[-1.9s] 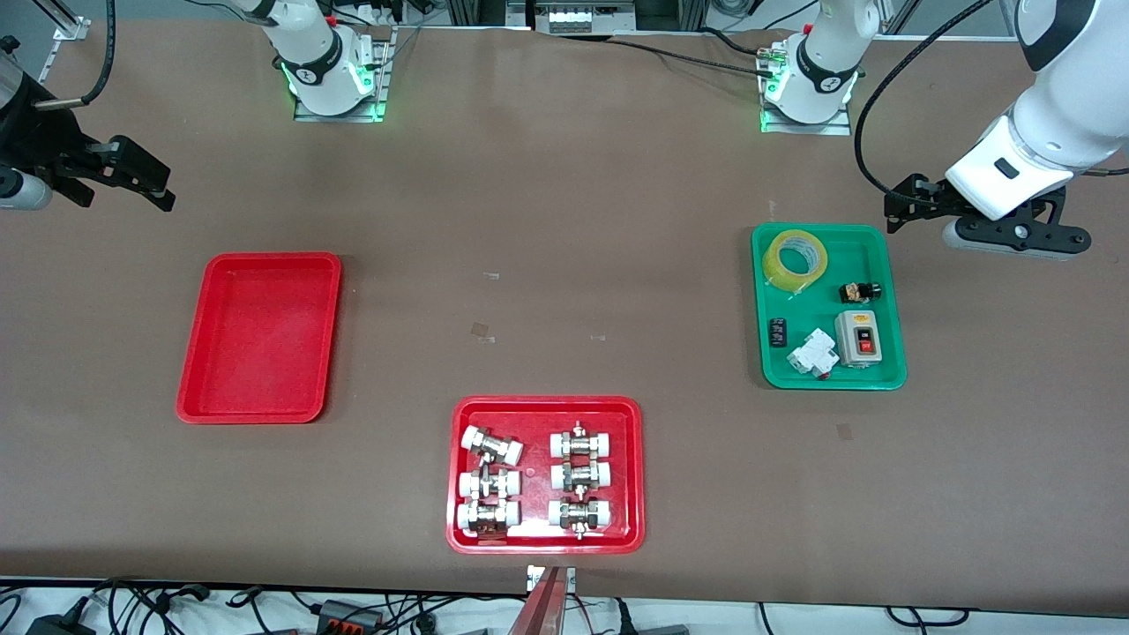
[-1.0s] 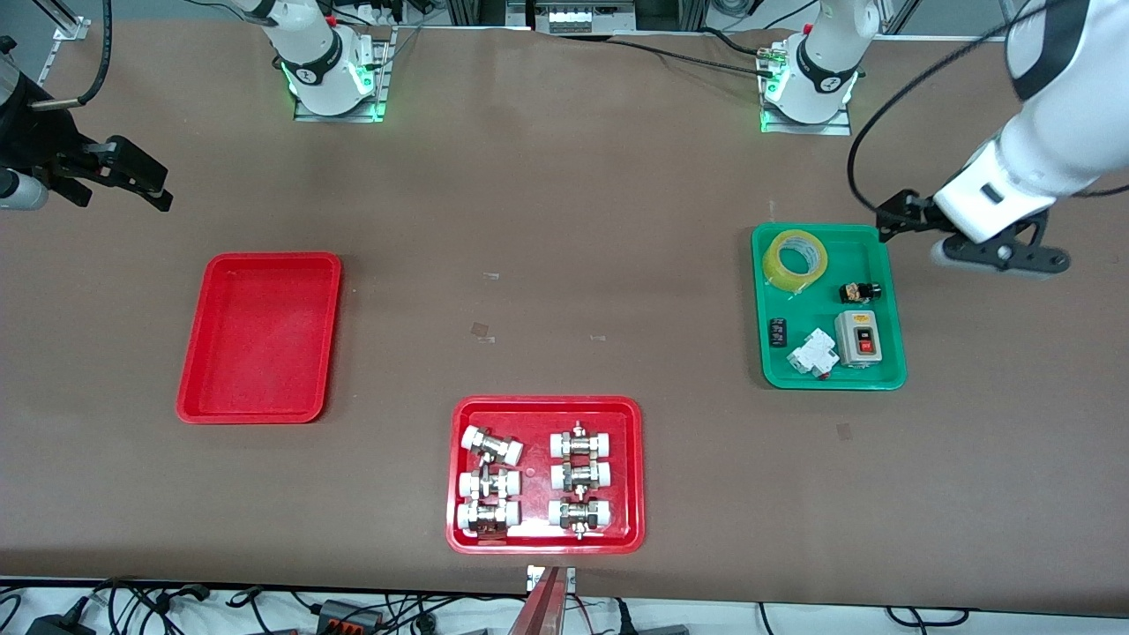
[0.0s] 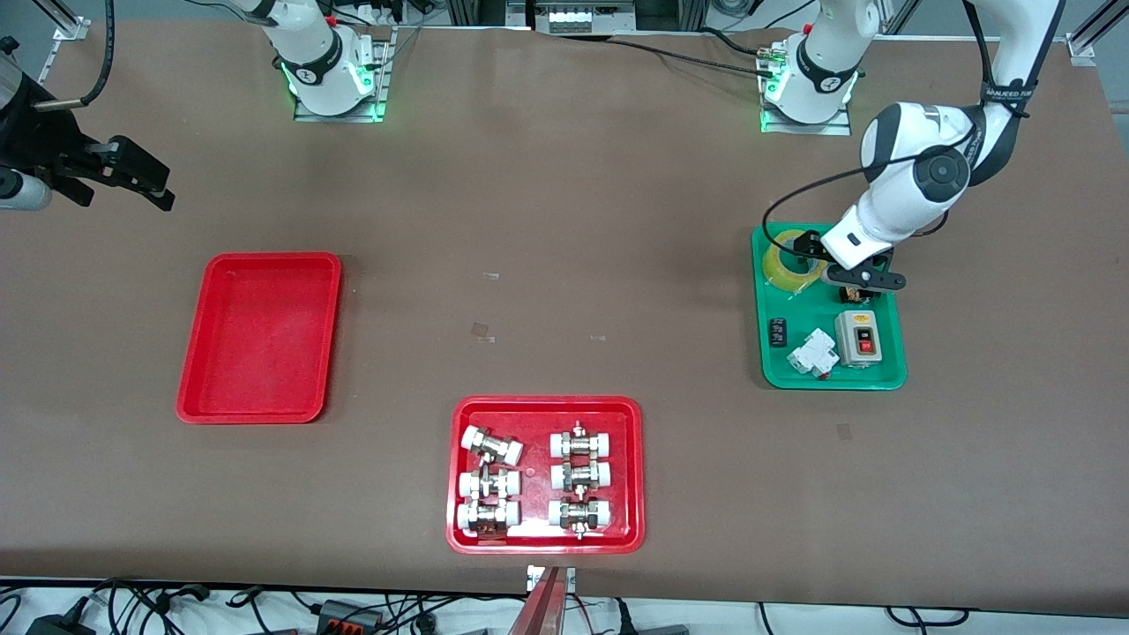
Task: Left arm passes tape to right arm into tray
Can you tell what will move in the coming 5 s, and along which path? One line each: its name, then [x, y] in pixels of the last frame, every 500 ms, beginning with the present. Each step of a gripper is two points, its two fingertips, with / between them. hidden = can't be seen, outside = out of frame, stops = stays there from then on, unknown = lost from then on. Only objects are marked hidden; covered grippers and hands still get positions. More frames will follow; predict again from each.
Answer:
yellow tape roll: [796, 259] [796, 259] [798, 263] [802, 266] [803, 243] [803, 218] [716, 245] [581, 280] [491, 303] [472, 312] [469, 314]
robot's left gripper: [801, 261]/[847, 267] [801, 263]/[843, 267] [814, 267]/[833, 268] [821, 268]/[831, 268] [840, 253]/[852, 253] [848, 211]/[861, 211] [737, 254]/[748, 253] [595, 268]/[603, 261] [495, 282]/[499, 272] [473, 289]/[474, 277] [471, 291]/[472, 279]
robot's right gripper: [92, 199]/[166, 204] [93, 199]/[167, 203] [93, 198]/[168, 203] [93, 198]/[167, 203] [93, 198]/[167, 202] [98, 200]/[171, 204] [128, 201]/[197, 205] [170, 218]/[221, 206] [244, 234]/[272, 213] [363, 279]/[397, 255] [424, 316]/[463, 294]

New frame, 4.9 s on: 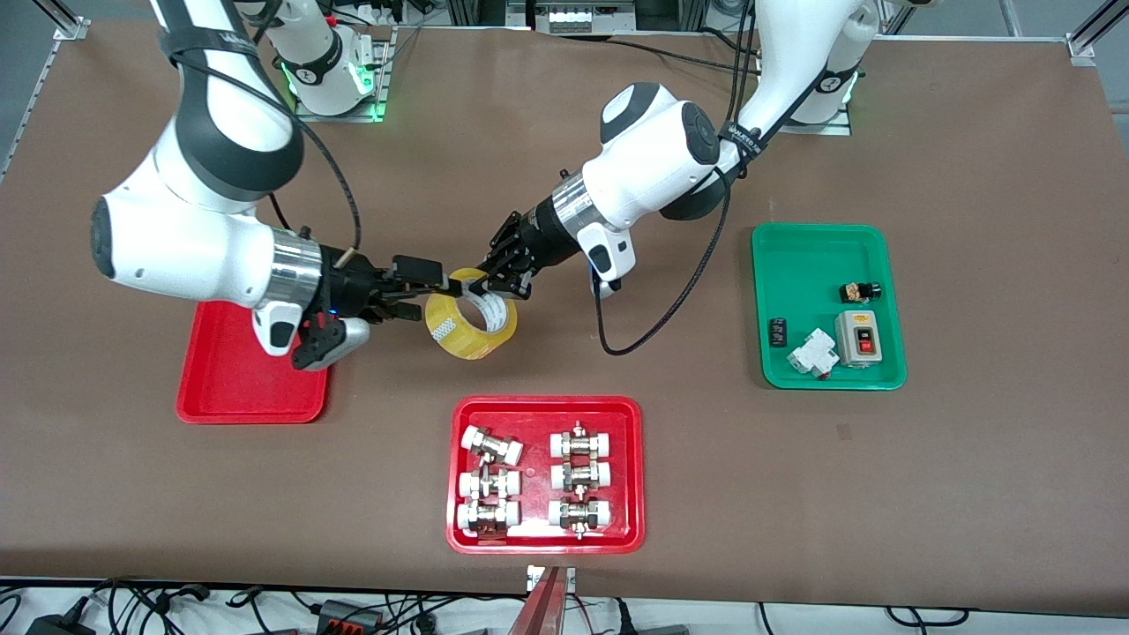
yellow tape roll: [469, 314] [468, 312] [468, 314] [422, 327] [376, 341] [297, 331] [275, 319] [272, 322] [271, 328] stops
robot's left gripper: [472, 291]/[473, 279] [470, 289]/[471, 278] [469, 292]/[471, 280] [499, 335]/[505, 300] [607, 362]/[639, 325] [744, 285]/[803, 270] [821, 275]/[888, 272] [882, 216]/[955, 211] [876, 211]/[947, 207] [889, 218]/[959, 214] [896, 218]/[967, 219]
robot's right gripper: [420, 314]/[459, 291] [431, 323]/[468, 301] [439, 325]/[462, 310] [438, 331]/[461, 317] [356, 346]/[374, 338] [269, 337]/[278, 327] [253, 325]/[260, 313] [241, 341]/[261, 316] [198, 356]/[236, 325] [151, 284]/[212, 268] [107, 209]/[178, 203]

